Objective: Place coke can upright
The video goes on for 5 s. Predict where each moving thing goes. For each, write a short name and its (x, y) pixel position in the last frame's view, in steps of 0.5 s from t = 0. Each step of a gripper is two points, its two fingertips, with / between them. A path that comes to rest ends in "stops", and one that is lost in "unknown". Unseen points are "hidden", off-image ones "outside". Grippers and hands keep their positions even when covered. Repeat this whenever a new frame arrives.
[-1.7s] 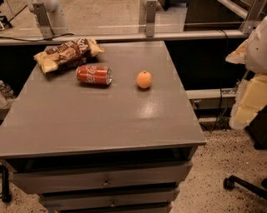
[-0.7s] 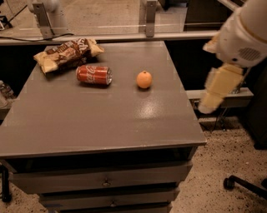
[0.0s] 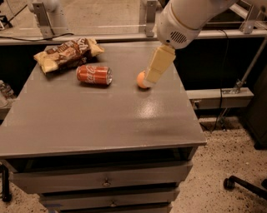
red coke can: (94, 75) (94, 75) (94, 75) (94, 75) (94, 75) (94, 75) (94, 75) (94, 75) (94, 75) (94, 73) (95, 64)
robot gripper: (148, 84)/(154, 32) (132, 80)/(142, 32) (122, 79)/(132, 33) (112, 80)/(121, 37) (99, 84)/(107, 41) (86, 87)/(93, 46) (85, 90)/(89, 50) (89, 92)/(92, 53) (90, 90)/(92, 57) (90, 86)/(92, 64) (89, 77)/(92, 60)

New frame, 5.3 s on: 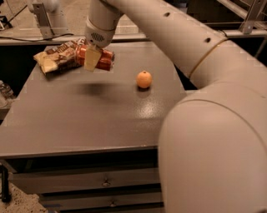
red coke can: (95, 57) (91, 66) (87, 74) (84, 79) (85, 78) (93, 79) (102, 85) (110, 90) (117, 94) stops
robot gripper: (88, 70)/(93, 54) (82, 78)/(88, 59) (76, 86)/(84, 65) (71, 91)/(81, 68) (72, 90)/(82, 67) (80, 88)/(89, 67) (89, 93)/(97, 73) (98, 98)/(105, 78) (107, 103)/(112, 83) stops

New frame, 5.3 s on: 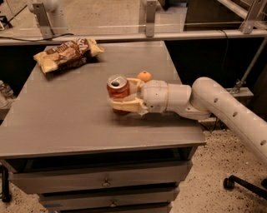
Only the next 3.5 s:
robot gripper: (109, 103)/(115, 83) (112, 110)/(116, 82) (114, 117)/(117, 80) (124, 121)/(127, 74) (140, 120)/(144, 72) (161, 120)/(171, 69) (167, 118)/(178, 66) (165, 115)/(175, 64)

